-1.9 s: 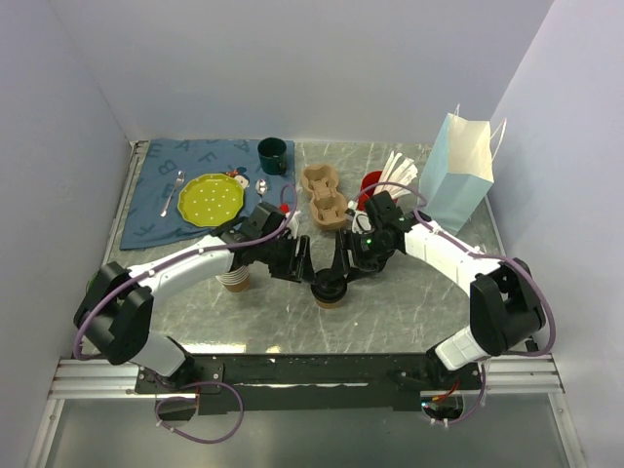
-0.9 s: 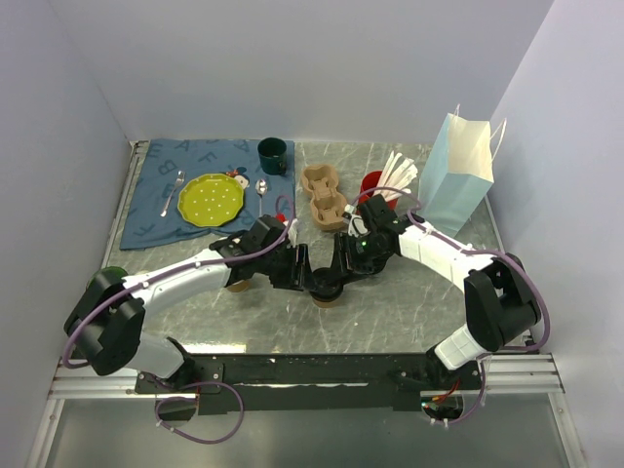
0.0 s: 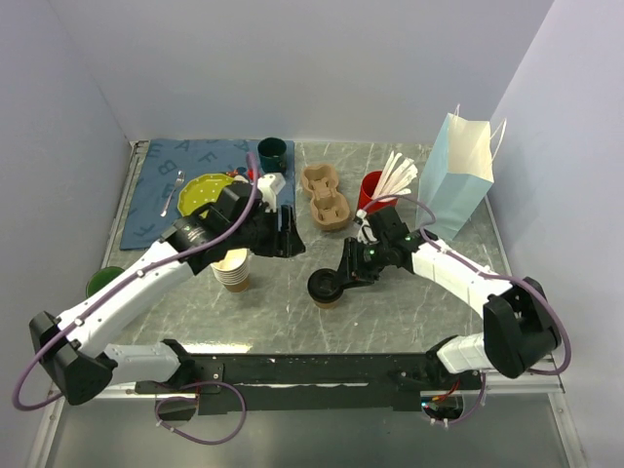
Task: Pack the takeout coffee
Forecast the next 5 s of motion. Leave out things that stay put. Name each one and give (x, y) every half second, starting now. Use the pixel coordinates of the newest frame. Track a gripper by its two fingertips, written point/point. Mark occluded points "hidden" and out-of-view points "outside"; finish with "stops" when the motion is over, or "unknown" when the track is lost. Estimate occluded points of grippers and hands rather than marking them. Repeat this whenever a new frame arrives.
brown coffee cup with black lid: (325, 289) (342, 290) (388, 288) (429, 279) stops
robot's left gripper: (284, 246)/(304, 248) (271, 245)/(292, 248) (269, 245)/(289, 249) (266, 247)/(286, 250) (259, 237)/(288, 242) (276, 247)/(306, 249) (378, 264)/(381, 264) (415, 269)/(415, 269) (421, 276)/(421, 276) stops
robot's right gripper: (333, 284)/(341, 286) (350, 288)/(359, 291) (396, 290)/(404, 297) (435, 279)/(441, 291) (445, 276)/(457, 297) (452, 267)/(464, 280) (438, 276)/(442, 280) (438, 270)/(441, 273) stops

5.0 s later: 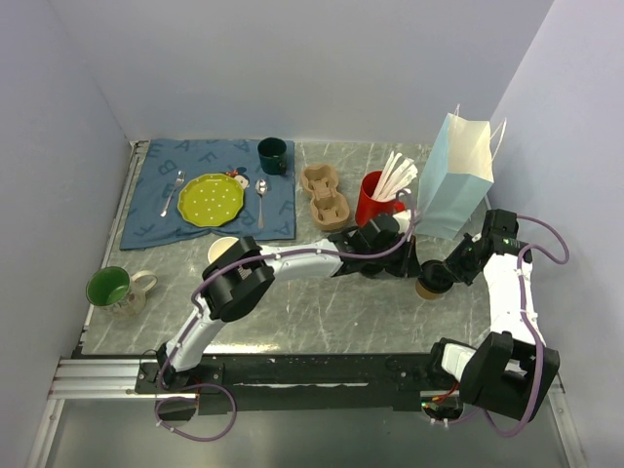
light blue paper bag: (454, 177) (454, 177) (454, 177) (454, 177) (454, 177) (454, 177) (451, 173) (427, 147) (393, 110) (357, 143) (317, 233)
robot's left gripper: (421, 276)/(421, 276) (419, 231)/(433, 237) (332, 221)/(361, 234) (258, 239)/(287, 247) (251, 244)/(283, 250) (246, 246)/(279, 250) (238, 250)/(269, 253) (229, 257)/(259, 257) (197, 253)/(230, 248) (183, 254)/(217, 248) (174, 248)/(207, 242)
robot's right gripper: (437, 274)/(437, 274) (438, 272)/(439, 272) (446, 232)/(452, 236) (461, 147)/(478, 154) (445, 144)/(464, 149) (439, 151)/(450, 153) (449, 153)/(449, 153) (446, 118)/(446, 118) (416, 103)/(416, 103) (349, 158)/(349, 158) (324, 239)/(324, 239)

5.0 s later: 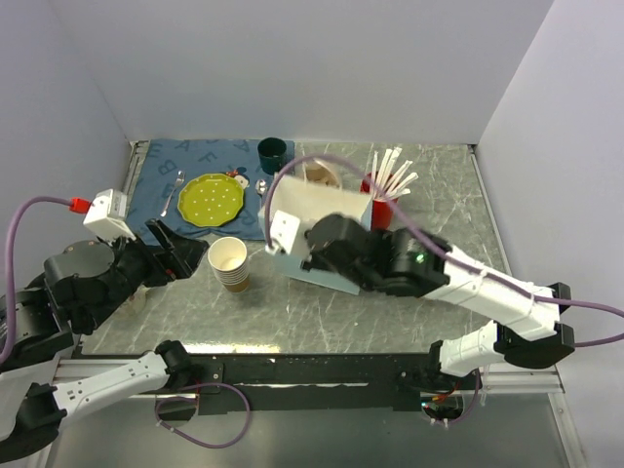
light blue paper bag: (317, 234) (300, 272) (289, 285) (288, 288) (288, 290) (290, 297) (291, 300) (295, 299) (296, 300) (291, 301) (291, 301)
robot's left gripper: (174, 248)/(207, 242) (201, 245)/(236, 240) (223, 245)/(256, 241) (220, 262)/(249, 259) (243, 269)/(247, 269) (243, 277)/(243, 277) (244, 278)/(244, 278) (250, 278)/(250, 278) (248, 279)/(248, 279) stops
robot's right gripper: (324, 239)/(324, 239) (310, 277)/(310, 277) (306, 292)/(307, 288) (296, 301)/(302, 281) (287, 241)/(301, 223) (355, 148)/(371, 147) (325, 173)/(338, 170) (321, 189)/(334, 187) (316, 188)/(331, 185) stops

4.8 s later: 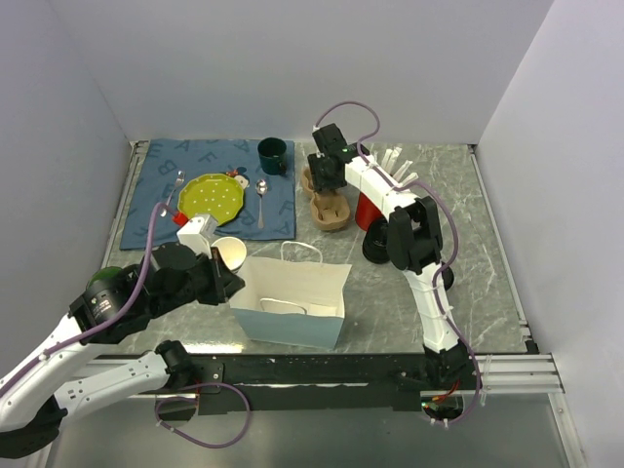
brown pulp cup carrier: (325, 196) (325, 195) (326, 191) (330, 191) (332, 193) (330, 194) (329, 190) (332, 149) (332, 131) (321, 156) (299, 204)
robot's left gripper: (243, 282)/(243, 282) (245, 282)/(245, 282) (245, 281)/(245, 281) (248, 280)/(248, 280) (251, 279)/(251, 279) (244, 284)/(245, 284) (245, 289)/(245, 289) (251, 277)/(256, 278) (248, 253)/(265, 254) (221, 252)/(240, 253) (237, 261)/(255, 261)
robot's right gripper: (318, 191)/(330, 188) (319, 190)/(328, 188) (319, 184)/(328, 182) (326, 186)/(335, 183) (326, 187)/(335, 184) (324, 187)/(333, 184) (323, 186)/(332, 184) (323, 148)/(333, 146) (333, 107)/(344, 104) (323, 156)/(327, 149) (297, 204)/(298, 195)

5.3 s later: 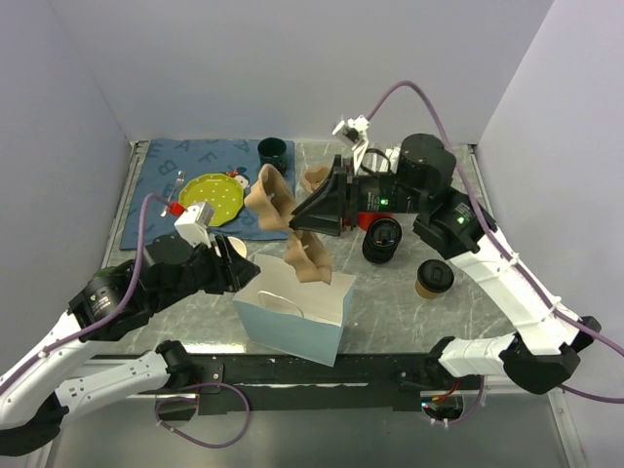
light blue paper bag: (293, 308) (295, 307) (297, 305) (297, 305) (299, 308) (302, 310) stops
brown pulp cup carrier: (289, 225) (285, 239) (287, 252) (292, 260) (304, 275) (308, 286) (310, 291) (310, 297) (310, 304) stops
robot's left gripper: (242, 267)/(258, 268) (250, 273)/(260, 273) (251, 272)/(251, 272) (251, 272)/(251, 272) (254, 270)/(254, 270) (256, 270)/(256, 270) (259, 270)/(259, 270) (258, 271)/(264, 271) (251, 271)/(268, 271) (256, 265)/(275, 268) (265, 263)/(267, 264)
robot's right gripper: (289, 221)/(291, 214) (282, 240)/(286, 231) (281, 259)/(286, 248) (284, 265)/(289, 254) (296, 279)/(301, 267) (300, 290)/(306, 279) (303, 293)/(308, 282) (300, 302)/(308, 286) (291, 288)/(303, 268) (300, 263)/(317, 251) (334, 262)/(353, 260)

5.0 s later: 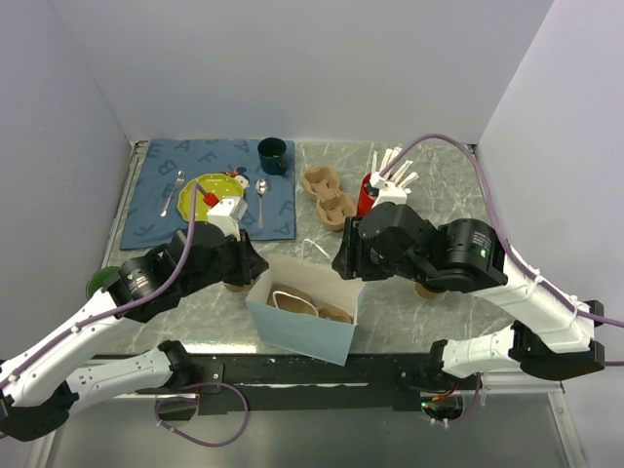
light blue paper bag: (306, 308) (306, 308) (306, 308) (305, 309) (303, 308) (305, 296) (314, 284) (317, 289) (318, 287) (318, 285) (309, 283)
brown pulp cup carrier: (310, 308) (310, 308) (310, 308) (310, 308) (308, 308) (305, 298) (311, 288) (315, 294) (317, 294) (316, 292) (305, 286)
robot's left gripper: (265, 264)/(266, 264) (266, 264)/(266, 264) (264, 265)/(264, 265) (264, 265)/(264, 265) (254, 265)/(270, 267) (255, 274)/(255, 274) (266, 250)/(266, 250) (256, 260)/(277, 261) (260, 260)/(277, 261) (270, 256)/(270, 256) (262, 254)/(262, 254)
robot's right gripper: (334, 263)/(354, 262) (336, 283)/(354, 283) (361, 259)/(378, 261) (360, 271)/(378, 272) (358, 283)/(358, 283) (357, 280)/(357, 280) (362, 244)/(362, 244) (352, 252)/(366, 252) (360, 251)/(366, 251) (370, 259)/(371, 259) (366, 227)/(379, 227)

